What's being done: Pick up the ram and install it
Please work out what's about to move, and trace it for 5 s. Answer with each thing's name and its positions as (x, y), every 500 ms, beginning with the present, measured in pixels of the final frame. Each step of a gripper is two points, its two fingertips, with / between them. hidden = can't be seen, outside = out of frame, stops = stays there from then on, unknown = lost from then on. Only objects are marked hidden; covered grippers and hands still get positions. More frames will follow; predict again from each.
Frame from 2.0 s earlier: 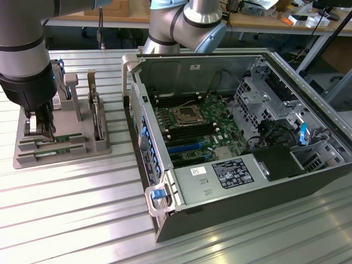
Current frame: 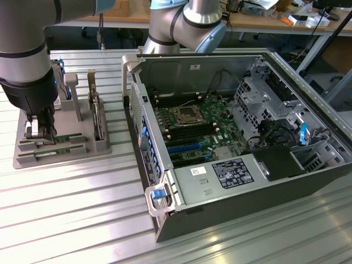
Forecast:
gripper: (51, 136)/(50, 143) (51, 137)/(51, 144) (52, 137)/(51, 145) (52, 138)/(51, 146) (53, 140)/(52, 147) (53, 140)/(52, 148) (53, 141)/(53, 148) (54, 142)/(53, 149) stops

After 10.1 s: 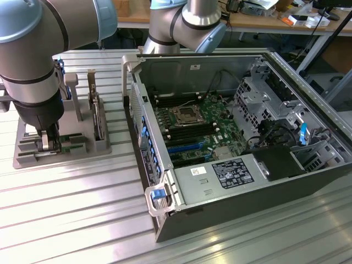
green RAM stick: (52, 152) (51, 150) (50, 148) (49, 146) (48, 145) (47, 143) (46, 141) (45, 139) (44, 136) (43, 135) (42, 133)
gripper: (56, 149)/(56, 150) (55, 148)/(55, 148) (55, 146)/(54, 146) (54, 144)/(54, 144) (53, 141)/(53, 142) (52, 139)/(52, 140) (51, 137)/(51, 138) (50, 135)/(50, 136) (49, 133)/(49, 133) (48, 130)/(48, 131) (47, 128)/(47, 129)

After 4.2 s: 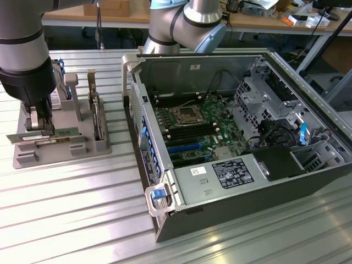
green RAM stick: (43, 136) (43, 134) (42, 131) (40, 129) (39, 126) (37, 123) (36, 120) (35, 118) (34, 116) (32, 113) (31, 111)
gripper: (49, 131)/(49, 132) (48, 129)/(48, 130) (47, 127)/(47, 128) (46, 124)/(46, 125) (44, 121)/(44, 122) (43, 119)/(43, 119) (42, 116)/(42, 117) (41, 113)/(41, 114) (41, 111)/(41, 112) (39, 108)/(39, 109) (38, 105)/(38, 106)

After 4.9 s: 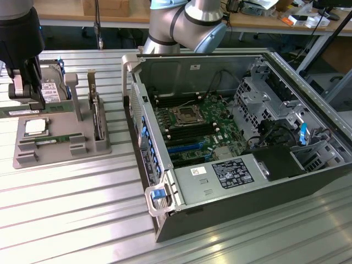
green RAM stick: (31, 111) (31, 109) (29, 107) (28, 105) (27, 104) (26, 102) (25, 99) (23, 96) (21, 93) (20, 90) (18, 86)
gripper: (38, 106)/(38, 106) (38, 105)/(38, 105) (37, 102)/(37, 103) (37, 101)/(37, 101) (36, 99)/(36, 99) (35, 96)/(35, 97) (34, 93)/(34, 94) (33, 90)/(33, 91) (32, 88)/(32, 88) (30, 84)/(30, 85) (29, 80)/(29, 81)

